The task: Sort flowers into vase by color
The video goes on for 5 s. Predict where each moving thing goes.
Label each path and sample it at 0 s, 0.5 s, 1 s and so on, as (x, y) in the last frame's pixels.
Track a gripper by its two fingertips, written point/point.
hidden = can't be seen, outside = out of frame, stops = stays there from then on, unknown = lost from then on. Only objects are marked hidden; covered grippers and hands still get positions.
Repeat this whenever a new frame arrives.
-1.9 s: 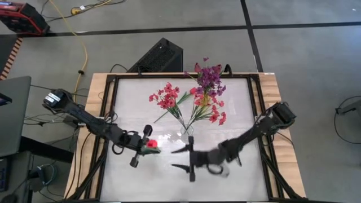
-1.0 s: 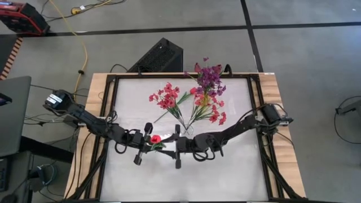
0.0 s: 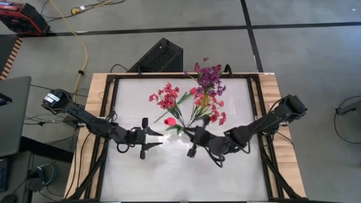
red tulip: (177, 126) (177, 119) (177, 117) (178, 117) (179, 117) (183, 117) (183, 118) (180, 127) (179, 131) stops
robot's left gripper: (163, 135)/(163, 142) (163, 136)/(163, 143) (163, 136)/(163, 143) (163, 136)/(163, 143) (163, 136)/(162, 143) (163, 137)/(162, 143) (162, 134)/(162, 140) (161, 130)/(162, 136) (161, 116)/(162, 123) (172, 105)/(175, 111) (171, 110)/(172, 110)
robot's right gripper: (181, 128)/(181, 127) (182, 121)/(182, 120) (182, 122)/(182, 121) (182, 121)/(183, 120) (181, 123)/(182, 122) (188, 123)/(188, 122) (187, 125)/(188, 124) (183, 129)/(188, 123) (189, 138)/(194, 128) (194, 152)/(198, 141) (195, 153)/(199, 142)

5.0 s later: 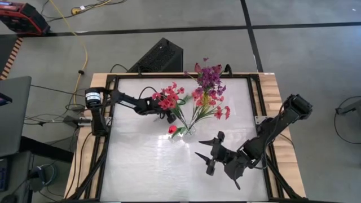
red tulip: (179, 104) (157, 100) (142, 86) (134, 103) (143, 152) (158, 155) (173, 158) (189, 158) (199, 147) (198, 131) (198, 127)
robot's left gripper: (171, 110)/(172, 110) (157, 104)/(157, 104) (134, 97)/(134, 97) (133, 109)/(133, 109) (142, 149)/(142, 149) (162, 163)/(162, 163) (170, 158)/(170, 158) (171, 156)/(170, 158) (168, 141)/(166, 150) (163, 137)/(162, 145) (163, 136)/(162, 144)
robot's right gripper: (195, 153)/(199, 142) (197, 156)/(201, 145) (196, 151)/(200, 141) (195, 155)/(198, 144) (188, 169)/(189, 156) (173, 167)/(175, 155) (166, 166)/(167, 155) (170, 156)/(171, 156) (192, 144)/(192, 143) (189, 129)/(189, 128) (192, 124)/(192, 124)

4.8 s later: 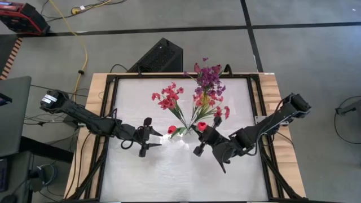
red tulip: (179, 131) (179, 132) (180, 133) (180, 134) (183, 139) (186, 143) (189, 146) (191, 147) (190, 145) stops
red tulip: (198, 128) (197, 126) (196, 123) (195, 121) (193, 119) (192, 118) (191, 118) (190, 120) (188, 126) (186, 130) (182, 132)
red blossom sprig: (173, 104) (173, 104) (173, 104) (173, 104) (176, 105) (179, 107) (177, 108) (177, 110) (185, 114) (188, 115) (188, 115)
robot's left gripper: (163, 136)/(162, 144) (163, 136)/(162, 144) (163, 136)/(162, 144) (162, 136)/(161, 144) (162, 136)/(161, 144) (163, 135)/(162, 143) (168, 137)/(167, 145) (177, 132)/(178, 140) (182, 133)/(182, 143) stops
robot's right gripper: (191, 126)/(191, 126) (190, 121)/(190, 121) (189, 121)/(189, 120) (188, 121)/(188, 120) (186, 121)/(186, 121) (184, 122)/(184, 122) (184, 122)/(184, 122) (185, 125)/(185, 124) (183, 128)/(184, 128) (183, 134)/(184, 131) (185, 132)/(188, 123)

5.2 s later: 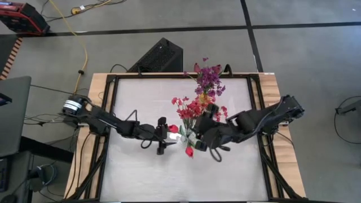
robot's left gripper: (178, 133)/(177, 143) (158, 124)/(158, 134) (149, 110)/(151, 120) (149, 113)/(150, 122) (144, 111)/(144, 120) (145, 119)/(145, 119) stops
robot's right gripper: (189, 128)/(192, 119) (219, 135)/(222, 127) (219, 138)/(219, 138) (217, 129)/(217, 129) (218, 120)/(218, 120) (219, 111)/(219, 111) stops

